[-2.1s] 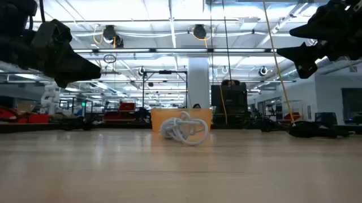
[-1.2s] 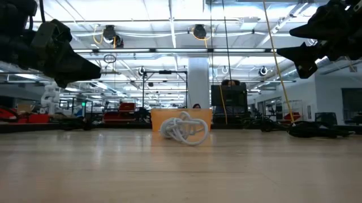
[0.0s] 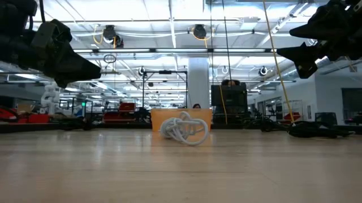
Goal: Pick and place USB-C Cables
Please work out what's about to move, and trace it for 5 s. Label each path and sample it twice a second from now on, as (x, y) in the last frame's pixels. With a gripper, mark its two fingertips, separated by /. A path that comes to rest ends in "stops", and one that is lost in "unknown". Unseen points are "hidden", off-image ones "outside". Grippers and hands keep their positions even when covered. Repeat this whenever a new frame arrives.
robot's left gripper: (101, 75)/(101, 70) (101, 75)/(101, 70) (102, 75)/(101, 69) (102, 75)/(101, 70) (104, 60)/(103, 52) (110, 58)/(109, 49) (72, 96)/(73, 83) (46, 80)/(45, 64) outside outside outside

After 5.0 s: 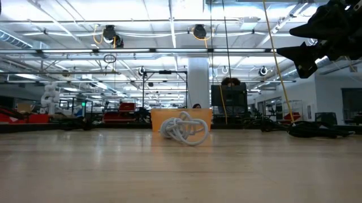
small bundled black cable: hidden hidden hidden hidden (50, 63) (152, 14) (184, 27) (197, 21) (207, 16) (211, 12) (212, 11)
robot's left gripper: outside outside outside outside outside (143, 21)/(142, 18) (185, 29)/(185, 27) (194, 22)/(194, 20) (206, 15)/(206, 13) (208, 9)/(208, 7) (209, 11)/(210, 9)
robot's right gripper: (291, 38)/(280, 55) (291, 38)/(280, 55) (291, 38)/(279, 55) (291, 38)/(280, 55) (291, 38)/(280, 55) (291, 38)/(279, 54) outside/(279, 21) outside/(277, 18) outside/(271, 10) (259, 8)/(258, 22) (241, 5)/(240, 20)

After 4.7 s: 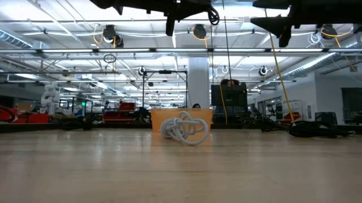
small bundled black cable: (212, 10) (212, 12) (213, 14) (214, 17) (212, 19) (210, 43) (201, 66) (196, 81) hidden hidden hidden
robot's left gripper: (208, 8)/(209, 6) (211, 13)/(212, 11) (213, 14)/(213, 12) (213, 14)/(213, 13) (211, 18)/(214, 10) (202, 46)/(209, 33) (201, 52)/(207, 35) (199, 47)/(205, 29) (199, 40)/(204, 22) (177, 73)/(185, 55) (166, 106)/(160, 96)
robot's right gripper: (253, 5)/(251, 20) (229, 7)/(229, 21) (216, 9)/(215, 25) (211, 21)/(211, 23) (211, 26)/(211, 26) (214, 51)/(214, 51) (203, 76)/(203, 76) (195, 90)/(195, 91) (195, 91)/(199, 94) (198, 75)/(201, 82) (222, 52)/(222, 61)

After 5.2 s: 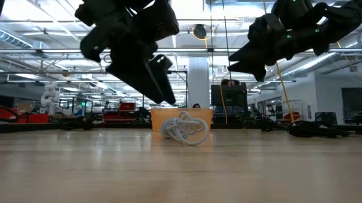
coiled white cable: (184, 129) (181, 128) (178, 127) (178, 97) (178, 67) (172, 72) (174, 91) (187, 100) (192, 105) (196, 111) (197, 112)
robot's left gripper: (171, 102)/(159, 101) (192, 110)/(179, 116) (186, 128)/(181, 132) (191, 108)/(191, 108) (195, 60)/(195, 60) (185, 66)/(185, 66) (186, 86)/(186, 86) (180, 87)/(186, 85) (178, 92)/(186, 90) (171, 94)/(178, 92) (179, 44)/(185, 37)
robot's right gripper: (228, 61)/(228, 69) (230, 63)/(230, 72) (230, 63)/(229, 71) (232, 67)/(231, 75) (231, 62)/(231, 71) (232, 62)/(231, 71) (235, 69)/(234, 78) (240, 90)/(242, 96) (254, 105)/(258, 104) (268, 113)/(270, 109) (261, 122)/(264, 118)

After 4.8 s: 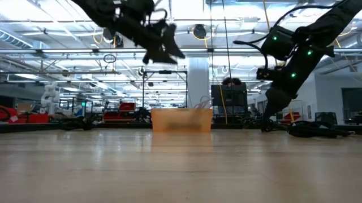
loosely looped black cable: (267, 125) (264, 125) (257, 105) (249, 76) (243, 24) (242, 15) (236, 18) (231, 22) (222, 32) (200, 69) (181, 94)
robot's left gripper: (178, 63)/(185, 58) (180, 26)/(184, 16) (181, 23)/(185, 11) (194, 37)/(200, 28) (218, 36)/(227, 30) (224, 14)/(232, 4) (227, 14)/(233, 5) (228, 17)/(228, 17) (221, 42)/(221, 42) (192, 82)/(192, 82) (175, 99)/(175, 99)
robot's right gripper: (264, 116)/(268, 113) (259, 128)/(263, 125) (262, 124)/(263, 124) (231, 67)/(232, 69) (235, 1)/(233, 5) outside outside outside outside/(228, 17) (257, 47)/(255, 66) (284, 93)/(290, 104)

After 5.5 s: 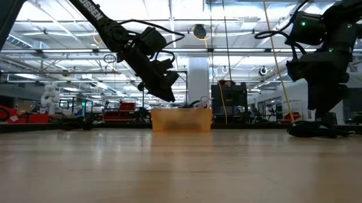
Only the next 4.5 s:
thick coiled black cable: (319, 130) (319, 130) (310, 126) (295, 119) (257, 54) (257, 32) (257, 23) (253, 18) (242, 12) (230, 10)
robot's left gripper: (171, 101)/(175, 101) (180, 85)/(185, 82) (194, 45)/(198, 38) (200, 34)/(203, 25) (214, 46)/(218, 38) (225, 37)/(231, 30) (226, 24)/(232, 16) (225, 15)/outside (224, 14)/(232, 2) (226, 9)/outside
robot's right gripper: (312, 107)/(319, 115) (317, 124)/(324, 129) (316, 138)/(318, 139) (287, 119)/(288, 120) (249, 55)/(248, 57) (247, 24)/(246, 27) (248, 23)/(247, 25) (245, 17)/(243, 19) (235, 11)/(234, 14) (219, 8)/(218, 11)

